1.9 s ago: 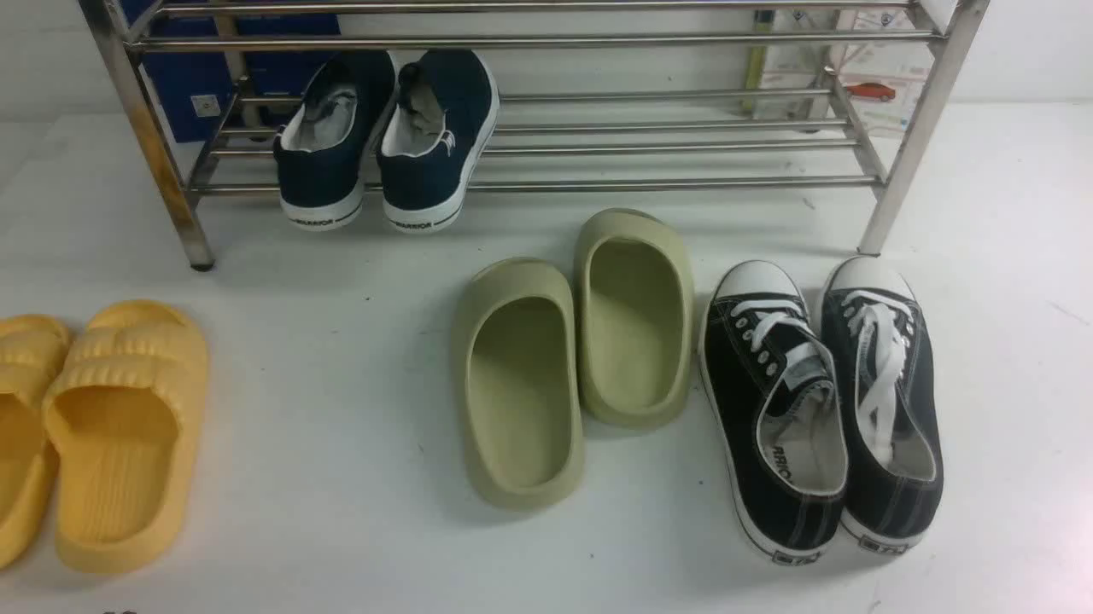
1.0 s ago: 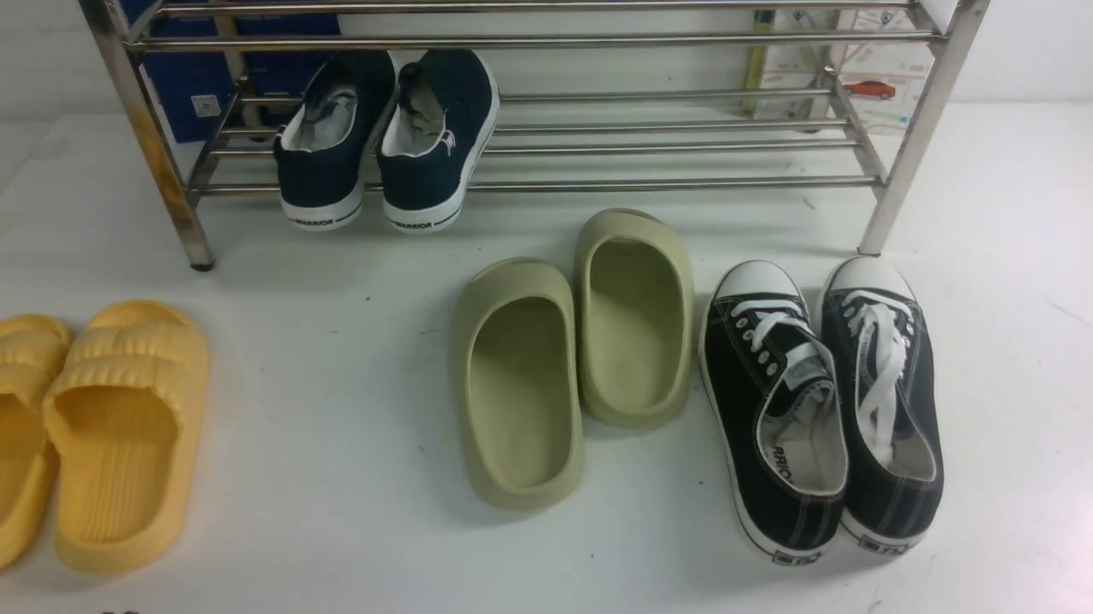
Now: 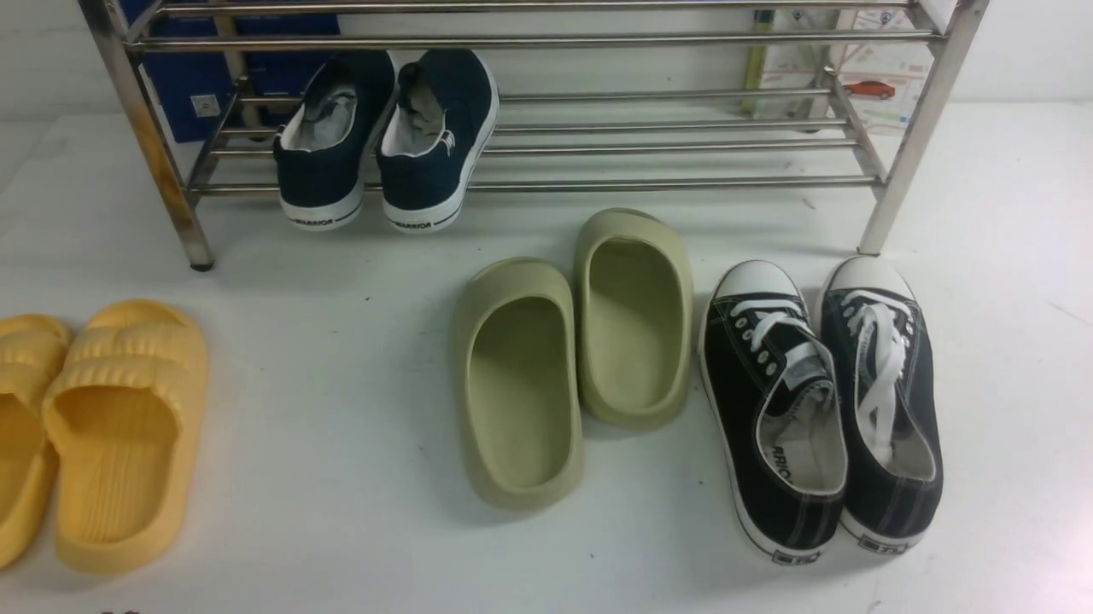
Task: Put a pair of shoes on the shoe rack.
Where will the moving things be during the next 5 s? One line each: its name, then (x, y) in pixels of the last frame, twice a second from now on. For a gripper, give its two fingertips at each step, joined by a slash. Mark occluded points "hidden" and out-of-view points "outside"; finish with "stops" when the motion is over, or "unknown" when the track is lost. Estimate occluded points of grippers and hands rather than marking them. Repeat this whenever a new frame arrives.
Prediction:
black lace-up sneaker: (775, 411) (775, 411) (775, 411) (780, 406) (806, 384) (774, 242) (717, 244) (712, 195) (695, 172) (700, 158) (696, 158)
robot's right gripper: outside outside (837, 469)/(873, 462) (724, 499)/(788, 483) (784, 460)/(788, 459) (748, 316)/(751, 315) (686, 302)/(689, 301) (684, 239)/(687, 238) (674, 212)/(677, 211) (668, 201)/(689, 192) (702, 150)/(734, 140)

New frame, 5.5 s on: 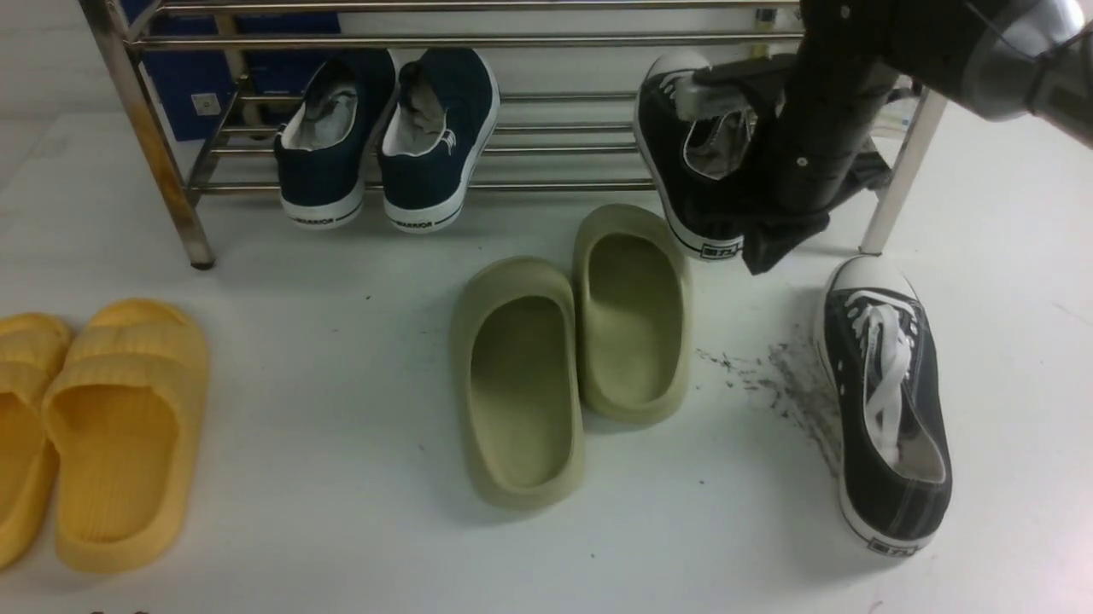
black lace-up sneaker: (693, 157) (688, 138) (683, 124) stops
black lace-up sneaker: (886, 406) (886, 406) (886, 406) (886, 406) (886, 406) (886, 406) (886, 422) (874, 346) (856, 230) (825, 175) (801, 147)
robot's right gripper: (748, 265)/(748, 265) (722, 238)/(722, 238) (704, 201)/(705, 201) (704, 208)/(715, 205) (847, 144)/(921, 131) (966, 420)/(1052, 431) (884, 480)/(935, 489) (962, 403)/(975, 403) (932, 264)/(944, 265) (864, 222)/(875, 224) (828, 198)/(838, 200)

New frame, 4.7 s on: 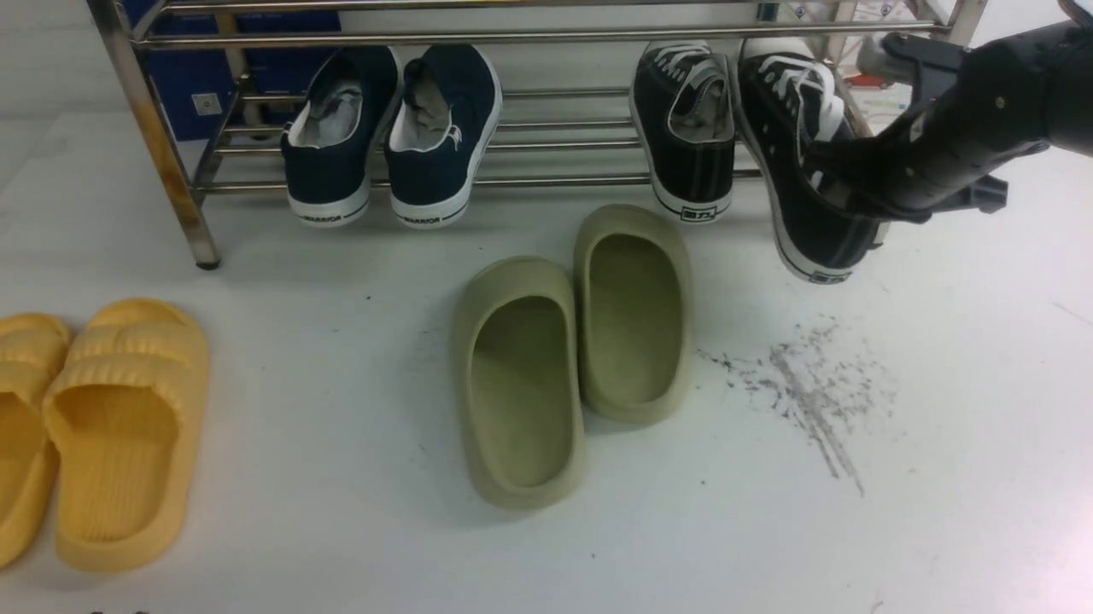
black lace-up sneaker: (683, 130) (688, 119) (688, 119) (688, 119) (688, 119) (683, 110) stops
black lace-up sneaker: (808, 157) (796, 140) (794, 137) (795, 145) (796, 147) (786, 128) stops
robot's right gripper: (847, 208)/(857, 210) (828, 197)/(837, 200) (832, 192)/(841, 194) (827, 133)/(868, 143) (891, 245)/(893, 245) (814, 220)/(814, 220) (809, 181)/(809, 181) (845, 157)/(846, 157) (1045, 181)/(1048, 181) outside outside

